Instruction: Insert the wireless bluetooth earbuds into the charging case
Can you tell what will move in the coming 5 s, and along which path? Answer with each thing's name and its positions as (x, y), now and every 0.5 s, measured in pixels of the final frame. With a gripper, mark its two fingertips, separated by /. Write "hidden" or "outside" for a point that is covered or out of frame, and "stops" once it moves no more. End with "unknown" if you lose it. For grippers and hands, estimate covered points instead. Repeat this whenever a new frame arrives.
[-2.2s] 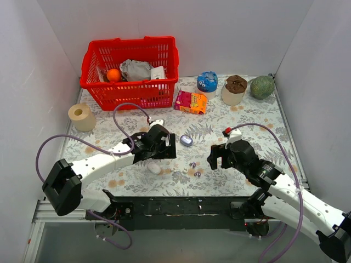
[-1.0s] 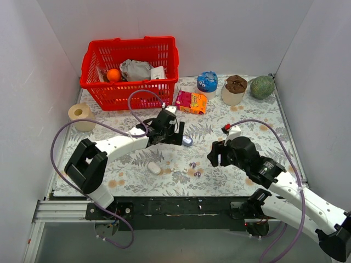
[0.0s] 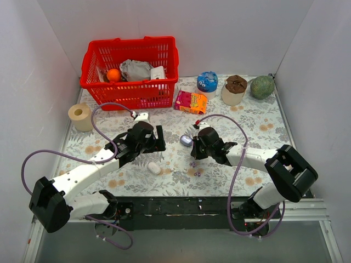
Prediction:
robot's left gripper: (145, 145)/(164, 143) (141, 152)/(161, 150) (140, 157)/(159, 154) (142, 171)/(162, 170) (141, 171)/(161, 171) (144, 170)/(160, 171) (148, 169)/(163, 168) (153, 165)/(168, 161) (143, 168)/(156, 162) (143, 175)/(144, 174) (155, 173)/(157, 173)
robot's right gripper: (192, 153)/(192, 153) (193, 150)/(193, 150) (199, 141)/(199, 141) (199, 141)/(201, 141) (201, 150)/(204, 150) (203, 153)/(206, 152) (204, 154)/(207, 153) (205, 153)/(207, 152) (204, 155)/(207, 154) stops

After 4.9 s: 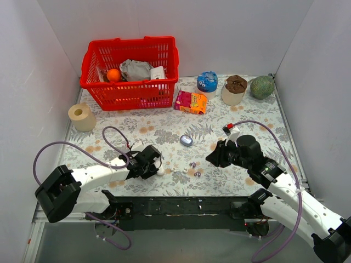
white charging case: (160, 169) (163, 167) (163, 166) hidden hidden (162, 165) (162, 165) hidden (163, 159) (166, 159) (170, 158)
robot's left gripper: (153, 173)/(155, 172) (162, 171)/(164, 170) (146, 169)/(165, 160) (152, 166)/(171, 159) (150, 168)/(169, 163) (150, 166)/(170, 164) (153, 166)/(170, 164) (155, 166)/(169, 164) (158, 149)/(172, 151) (166, 152)/(175, 166) (169, 150)/(177, 165)
robot's right gripper: (206, 157)/(209, 156) (207, 158)/(210, 157) (208, 159)/(211, 158) (208, 159)/(211, 158) (208, 159)/(211, 158) (209, 160)/(212, 159) (209, 160)/(212, 159) (209, 161)/(212, 160) (204, 149)/(209, 146) (186, 151)/(195, 142) (172, 156)/(183, 147)

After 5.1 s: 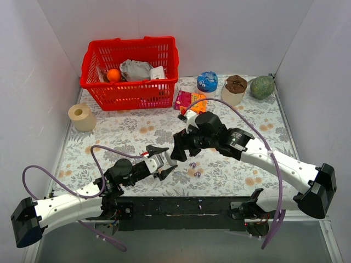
white charging case: (171, 158) (171, 157) (171, 157) (171, 156) (172, 156) (172, 153) (173, 151) (177, 151) (182, 152) hidden hidden
robot's left gripper: (169, 149)/(177, 165) (169, 149)/(178, 164) (168, 148)/(177, 163) (167, 147)/(176, 162) (167, 147)/(176, 162) (167, 147)/(176, 162) (167, 144)/(178, 160) (161, 140)/(176, 158) (175, 146)/(186, 167) (178, 146)/(187, 163) (181, 151)/(185, 158)
robot's right gripper: (171, 156)/(182, 148) (169, 157)/(180, 149) (172, 153)/(182, 147) (174, 149)/(185, 142) (170, 151)/(176, 146) (172, 150)/(174, 148) (175, 147)/(175, 147) (182, 143)/(182, 143) (183, 141)/(183, 141) (180, 144)/(180, 144) (180, 144)/(180, 144)

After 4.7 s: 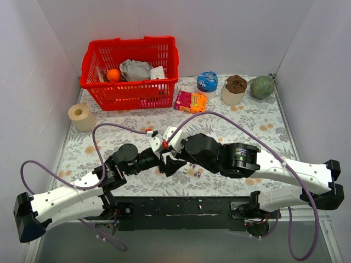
robot's left gripper: (179, 148)/(187, 162) (181, 151)/(185, 158) (180, 153)/(183, 159) (172, 156)/(175, 162) (165, 163)/(167, 169) (170, 166)/(171, 172) (163, 164)/(165, 170) stops
robot's right gripper: (180, 144)/(180, 144) (180, 144)/(180, 144) (178, 148)/(180, 145) (179, 142)/(188, 131) (201, 159)/(208, 154) (195, 168)/(199, 166) (189, 173)/(192, 171) (187, 170)/(190, 168) (187, 170)/(192, 168) (184, 168)/(189, 167) (183, 168)/(187, 167)

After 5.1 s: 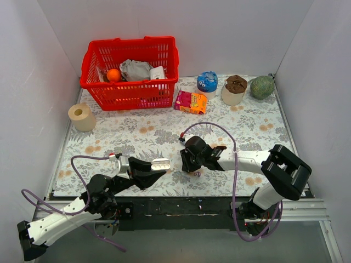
robot's right gripper: (183, 168)/(186, 167) (182, 167)/(188, 163) (183, 172)/(183, 172) (181, 177)/(181, 177) (183, 171)/(183, 171) (189, 168)/(189, 168) (185, 163)/(189, 161) (185, 165)/(190, 162) (185, 163)/(190, 160) (182, 164)/(187, 161) (180, 164)/(185, 161)

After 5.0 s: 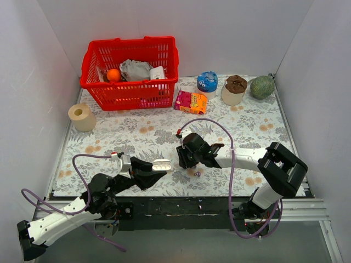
white charging case: (162, 165) (162, 165) (162, 165) (165, 165) (177, 172) (180, 175) (180, 176) (180, 176) (180, 176) (179, 173) (177, 172)
white earbud: (185, 170) (185, 170) (185, 165) (189, 139) (184, 166) (179, 175) (178, 174) stops
robot's left gripper: (165, 165)/(167, 171) (165, 166)/(167, 171) (165, 166)/(167, 171) (168, 166)/(170, 172) (182, 175)/(182, 182) (184, 176)/(183, 183) (185, 176)/(184, 183) (184, 176)/(184, 182) (185, 176)/(184, 183) (184, 173)/(184, 180) (179, 173)/(179, 179)
robot's right gripper: (180, 164)/(185, 161) (178, 165)/(182, 163) (182, 163)/(182, 163) (189, 138)/(189, 138) (183, 170)/(183, 170) (180, 176)/(180, 176) (178, 171)/(178, 171) (177, 173)/(177, 173) (176, 174)/(176, 174) (176, 176)/(177, 167) (199, 146)/(206, 138)

